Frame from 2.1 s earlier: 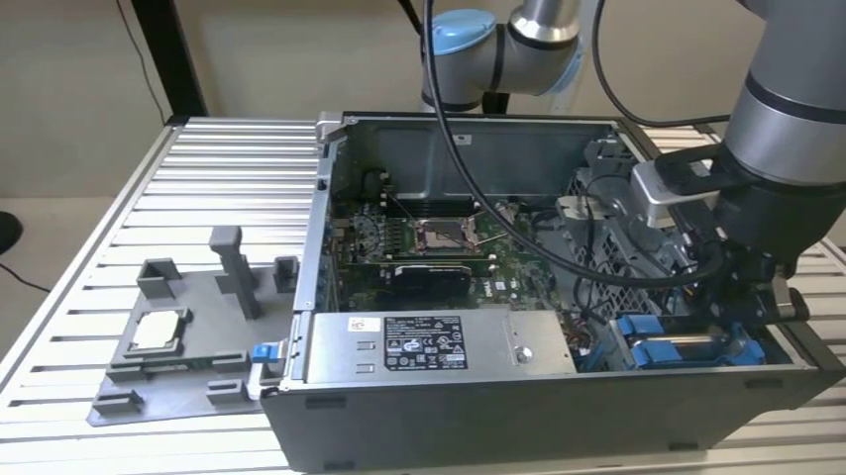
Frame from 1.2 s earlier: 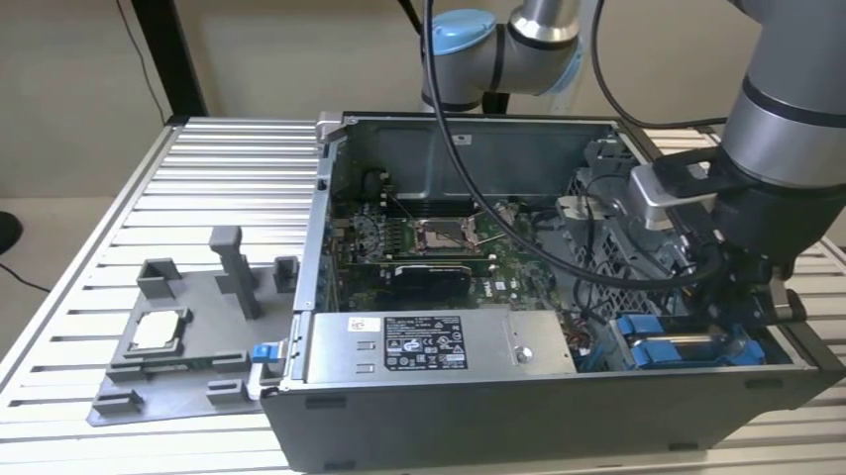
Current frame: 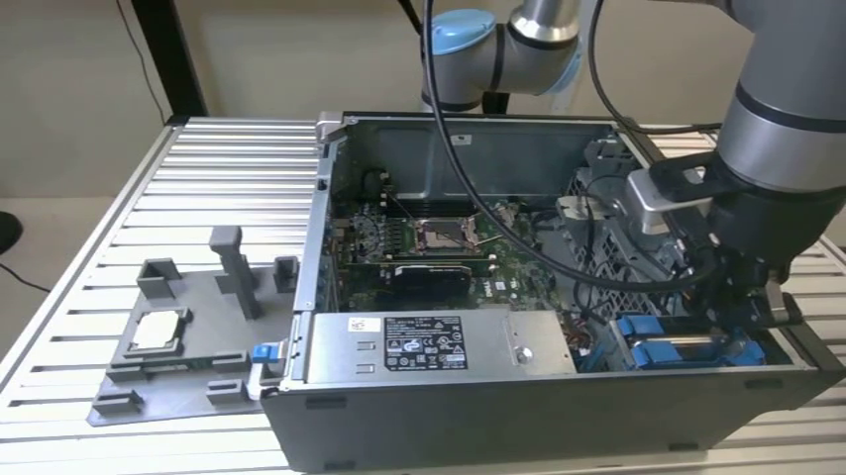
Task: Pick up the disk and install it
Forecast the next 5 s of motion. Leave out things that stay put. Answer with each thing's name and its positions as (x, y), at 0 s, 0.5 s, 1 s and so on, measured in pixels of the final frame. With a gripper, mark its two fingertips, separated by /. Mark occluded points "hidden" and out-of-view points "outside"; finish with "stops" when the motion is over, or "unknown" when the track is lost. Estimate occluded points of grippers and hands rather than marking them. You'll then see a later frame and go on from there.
gripper: (703, 316)/(703, 316) (690, 269)/(733, 348) (702, 253)/(749, 333) (709, 243)/(758, 323) (709, 242)/(759, 323) (718, 243)/(769, 323) (716, 244)/(765, 323) (712, 241)/(759, 320) (716, 230)/(758, 310) stops

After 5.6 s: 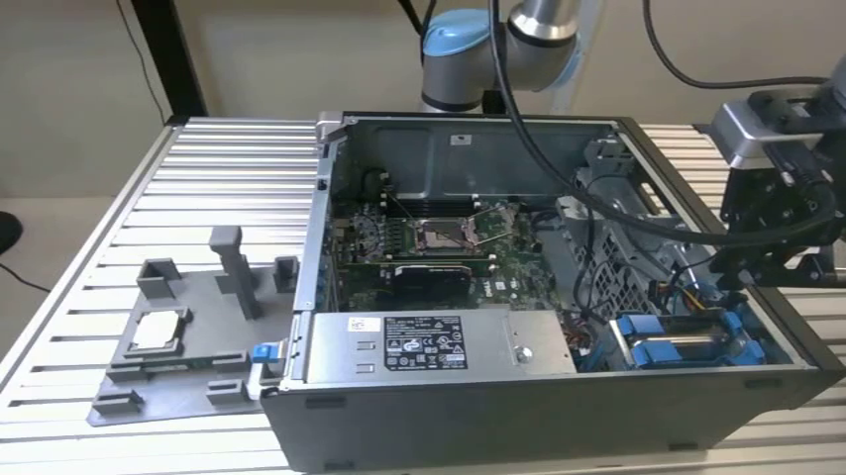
gripper: (716, 230)/(758, 310) (726, 229)/(769, 308) (734, 224)/(776, 303) (729, 218)/(766, 299) (733, 222)/(771, 303) (739, 226)/(776, 308) (743, 228)/(778, 311) (747, 229)/(779, 312) stops

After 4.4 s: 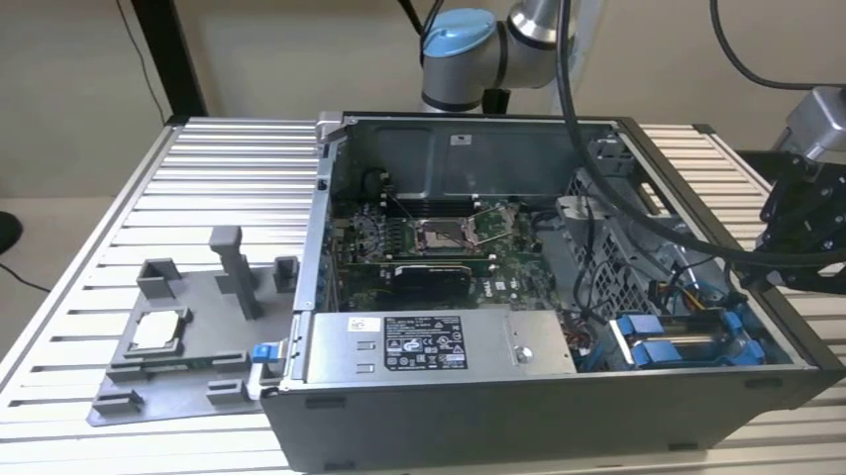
gripper: (748, 229)/(778, 312) (749, 230)/(779, 312) (749, 232)/(777, 314) (746, 235)/(772, 317) (750, 239)/(777, 322) (752, 288)/(752, 288) (751, 243)/(778, 326) (746, 246)/(772, 329) (744, 247)/(770, 329) (740, 246)/(766, 328) (737, 245)/(762, 326)

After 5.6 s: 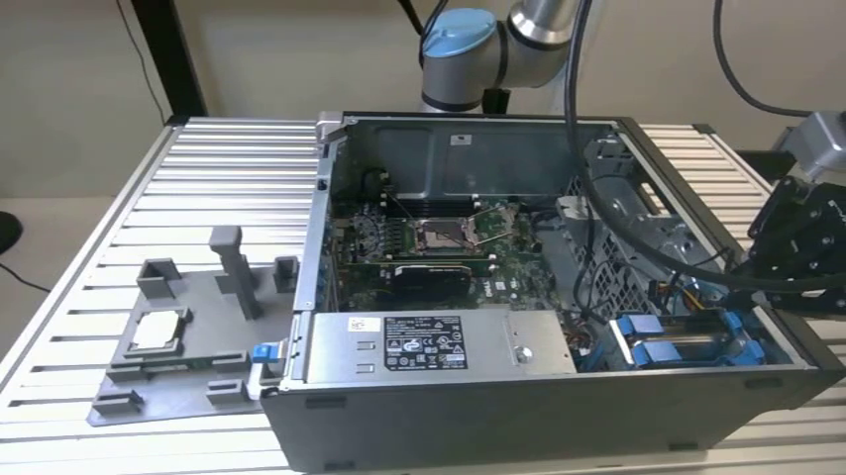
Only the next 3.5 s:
gripper: (735, 247)/(759, 328) (734, 291)/(734, 291) (734, 281)/(734, 281) (714, 279)/(714, 279) (695, 279)/(695, 279) (682, 287)/(682, 287) (687, 289)/(687, 289) (697, 289)/(697, 289)

